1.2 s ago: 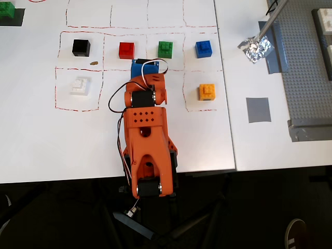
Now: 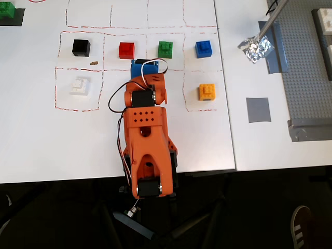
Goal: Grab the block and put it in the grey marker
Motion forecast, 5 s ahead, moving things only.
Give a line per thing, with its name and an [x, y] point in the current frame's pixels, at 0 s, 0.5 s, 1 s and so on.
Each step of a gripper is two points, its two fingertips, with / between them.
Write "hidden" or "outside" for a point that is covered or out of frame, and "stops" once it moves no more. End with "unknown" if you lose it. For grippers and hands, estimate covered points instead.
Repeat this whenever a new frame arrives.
blue block: [203, 49] [203, 49] [203, 49] [203, 49] [203, 49] [203, 49] [203, 49] [202, 54] [195, 62] [221, 64] hidden
gripper: [146, 68]/[146, 68] [148, 65]/[148, 65] [167, 53]/[167, 53] [183, 55]/[195, 50] [191, 47]/[210, 39] [193, 53]/[215, 46] [194, 53]/[209, 48] [194, 59]/[205, 53] [191, 65]/[196, 53] [215, 72]/[214, 59] [254, 88]/[253, 74]

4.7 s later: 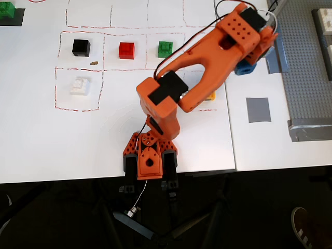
blue block: [239, 66] hidden hidden hidden [259, 109] stops
gripper: [235, 73]/[233, 59] [259, 100]/[258, 86] [258, 118]/[257, 105] [257, 121]/[256, 96] [253, 106]/[253, 77] [199, 78]/[199, 66] [164, 47]/[164, 47] [145, 43]/[145, 43] [145, 58]/[145, 58] [143, 63]/[143, 63] [143, 66]/[143, 66]

